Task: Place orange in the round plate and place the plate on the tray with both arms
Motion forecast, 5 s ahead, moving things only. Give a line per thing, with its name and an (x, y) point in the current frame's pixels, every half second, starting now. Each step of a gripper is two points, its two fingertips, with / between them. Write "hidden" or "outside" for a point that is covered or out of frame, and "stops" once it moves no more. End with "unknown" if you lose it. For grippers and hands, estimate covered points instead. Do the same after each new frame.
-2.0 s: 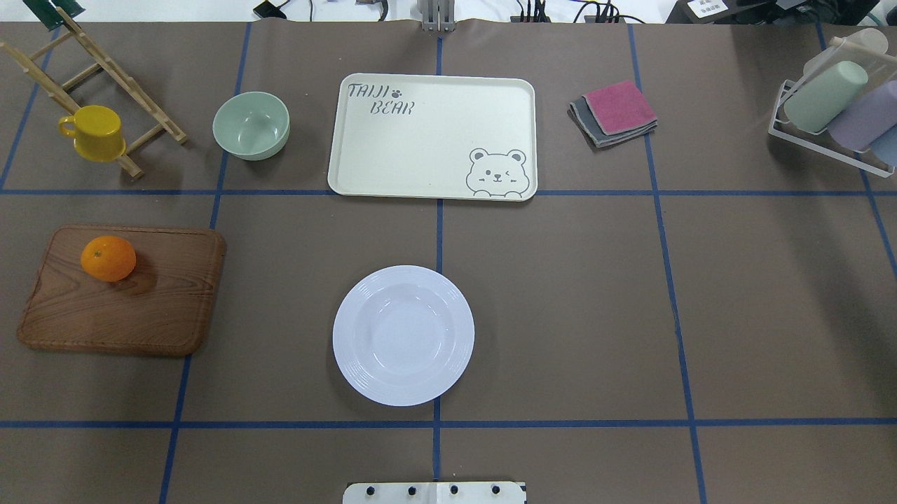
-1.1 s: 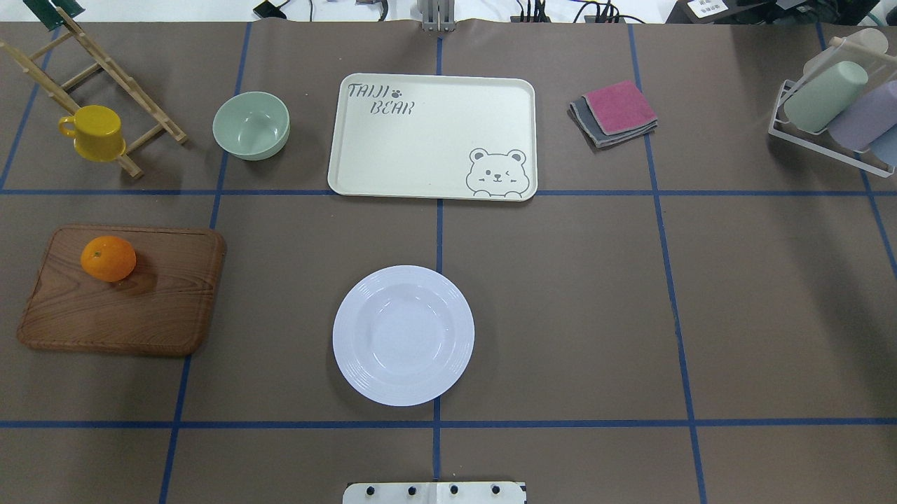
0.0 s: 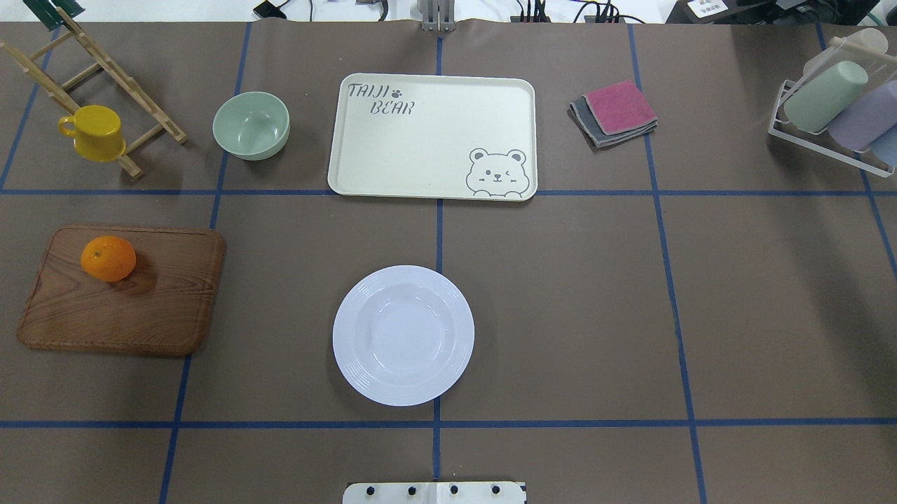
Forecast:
orange: (108, 258) (108, 258) (108, 258) (108, 258) (108, 258) (108, 258) (109, 258) (115, 256) (155, 242) (259, 247) (401, 295)
robot's left gripper: outside outside outside (3, 210)/(50, 223) (55, 235)/(102, 247) (72, 250)/(118, 264) (79, 260)/(125, 275) (90, 267)/(125, 279) (135, 257)/(169, 264) (293, 277)/(333, 281) (383, 310)/(422, 316)

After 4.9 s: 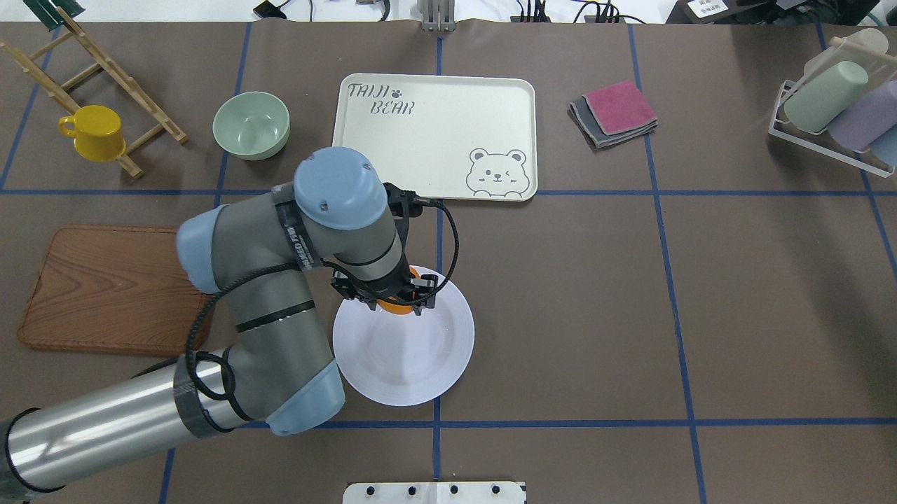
orange: (399, 290) (406, 313) stops
robot's left gripper: (374, 303)/(414, 308) (387, 328)/(425, 335) (386, 331)/(425, 338) (364, 310)/(420, 319) (320, 270)/(379, 277) (259, 221)/(316, 232) (203, 192)/(259, 209) (170, 182)/(225, 201) (83, 137)/(133, 161) (34, 121)/(81, 148) (24, 118)/(71, 145)
robot's right gripper: outside outside outside (872, 158)/outside (760, 178)/(799, 181) (636, 219)/(670, 232) (546, 256)/(575, 277) (483, 323)/(511, 342) (459, 368)/(489, 385) (448, 360)/(476, 377) (441, 343)/(466, 361)

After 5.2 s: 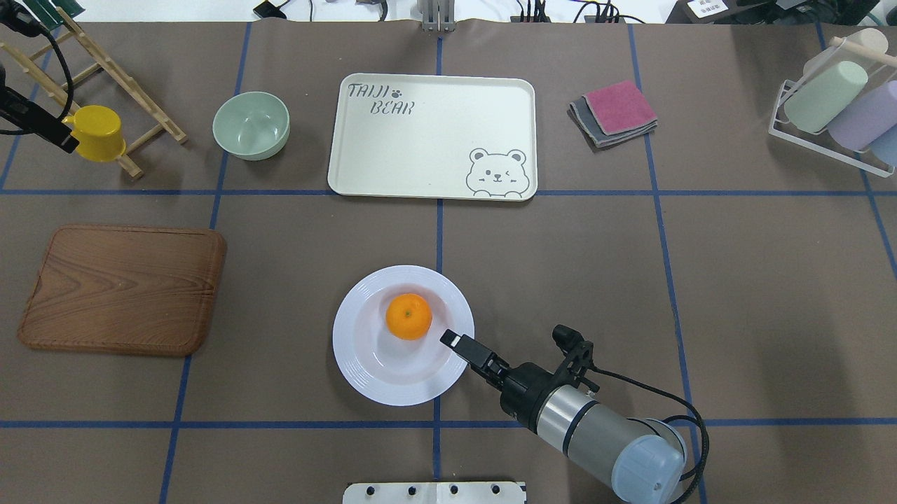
orange: (408, 316) (407, 315) (406, 313) (401, 308) (397, 297) (406, 247) (419, 181) (431, 122) stops
white round plate: (404, 335) (403, 334) (402, 333) (397, 328) (394, 317) (402, 265) (415, 197) (426, 135) stops
robot's left gripper: (23, 118)/(71, 145) (19, 115)/(67, 142) (15, 111)/(63, 138) (10, 108)/(59, 135) (8, 106)/(57, 133) outside/(37, 123) outside outside stops
robot's right gripper: (444, 336)/(466, 356) (451, 329)/(468, 348) (449, 329)/(462, 345) (453, 335)/(457, 340) (452, 330)/(453, 331) (461, 263)/(462, 265) (472, 187)/(472, 189) (470, 154)/(471, 156) (469, 156)/(469, 158) (467, 148)/(470, 168) (474, 171)/(483, 208)

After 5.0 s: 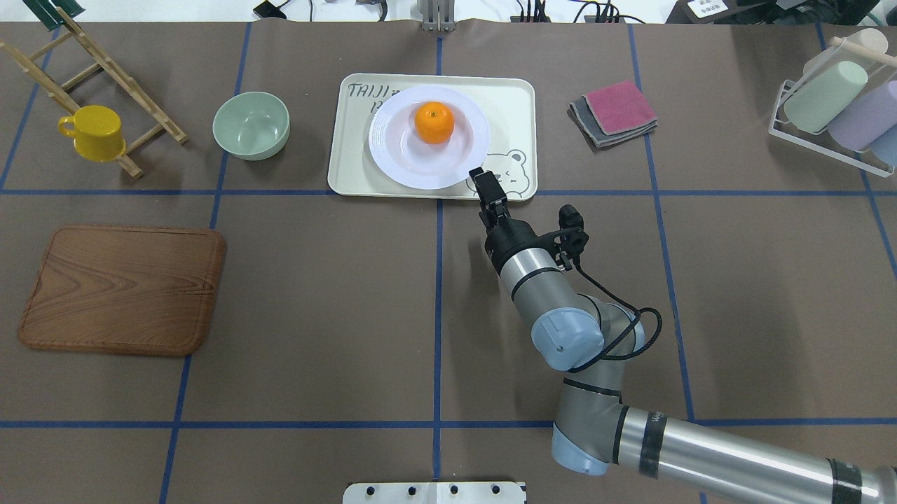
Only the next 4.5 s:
robot's right gripper: (474, 171)/(483, 209) (482, 177)/(511, 203) (596, 157)/(635, 161) (747, 173)/(787, 158) (880, 187)/outside outside outside outside outside outside

